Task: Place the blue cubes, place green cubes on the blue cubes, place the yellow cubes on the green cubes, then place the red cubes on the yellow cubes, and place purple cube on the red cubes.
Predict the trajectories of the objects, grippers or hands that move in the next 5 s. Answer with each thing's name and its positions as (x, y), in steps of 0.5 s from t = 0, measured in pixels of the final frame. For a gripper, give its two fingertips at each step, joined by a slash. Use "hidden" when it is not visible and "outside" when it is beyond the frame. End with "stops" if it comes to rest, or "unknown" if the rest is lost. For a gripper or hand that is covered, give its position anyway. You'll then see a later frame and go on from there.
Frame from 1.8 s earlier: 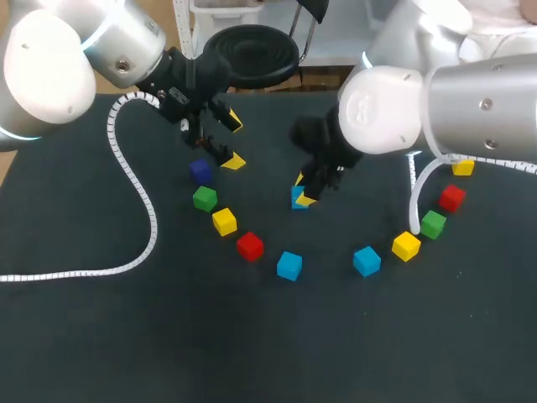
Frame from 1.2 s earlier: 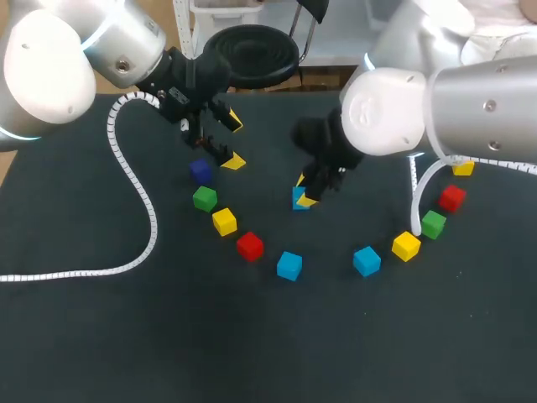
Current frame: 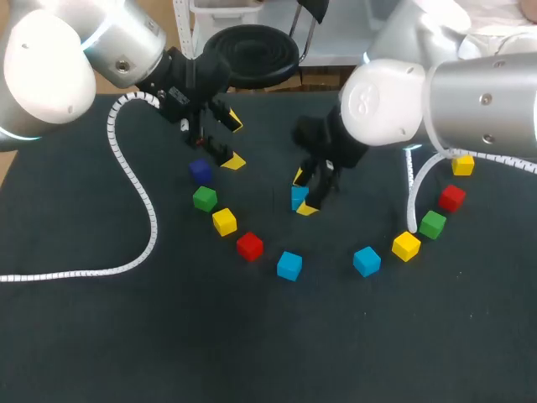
blue cube: (367, 261) (367, 261) (367, 261) (367, 261) (367, 261) (367, 261) (367, 261) (366, 260) (366, 253) (367, 234) (360, 223)
robot's right gripper: (302, 212)/(299, 187) (315, 213)/(308, 180) (328, 224)/(318, 191) (350, 247)/(336, 212) (378, 264)/(355, 225) (386, 279)/(359, 240) (389, 284)/(362, 246) (381, 277)/(358, 245) (369, 257)/(363, 244) (373, 237)/(370, 224) (363, 226)/(360, 212)

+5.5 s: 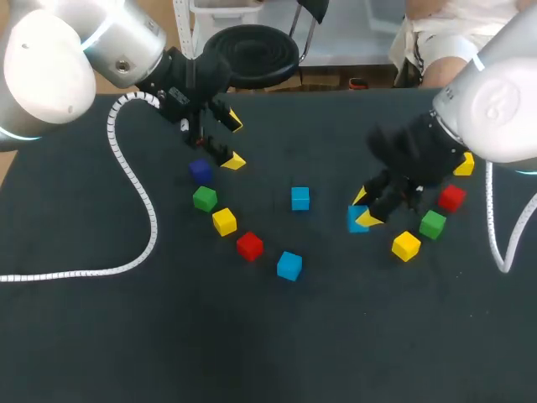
blue cube: (358, 219) (348, 211) (336, 203) (331, 204) (328, 203) (324, 202) (321, 202) stops
robot's right gripper: (361, 222)/(359, 209) (351, 214)/(349, 201) (338, 207)/(336, 195) (332, 208)/(331, 196) (330, 206)/(329, 194) (326, 206)/(324, 194) (323, 205)/(321, 193) stops

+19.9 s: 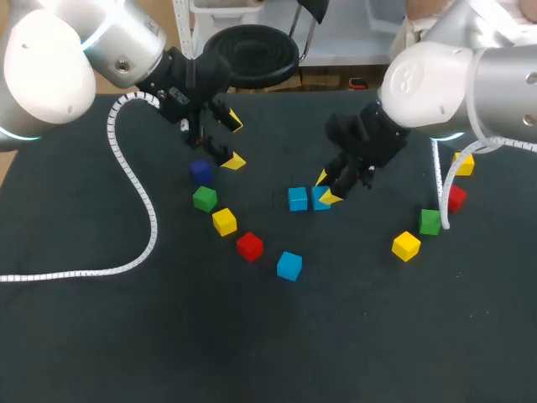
robot's left gripper: (237, 129)/(239, 164) (237, 129)/(239, 164) (237, 129)/(239, 164) (237, 129)/(239, 164) (237, 129)/(239, 164) (237, 129)/(239, 164) (237, 129)/(239, 164) (237, 129)/(239, 164) (237, 129)/(239, 164) (239, 130)/(238, 167) (229, 183)/(222, 223)
robot's right gripper: (324, 201)/(321, 190) (324, 201)/(321, 190) (326, 206)/(321, 186) (336, 207)/(331, 175) (352, 207)/(350, 174) (359, 211)/(358, 177) (375, 220)/(369, 182) (398, 215)/(385, 177) (394, 200)/(382, 164) stops

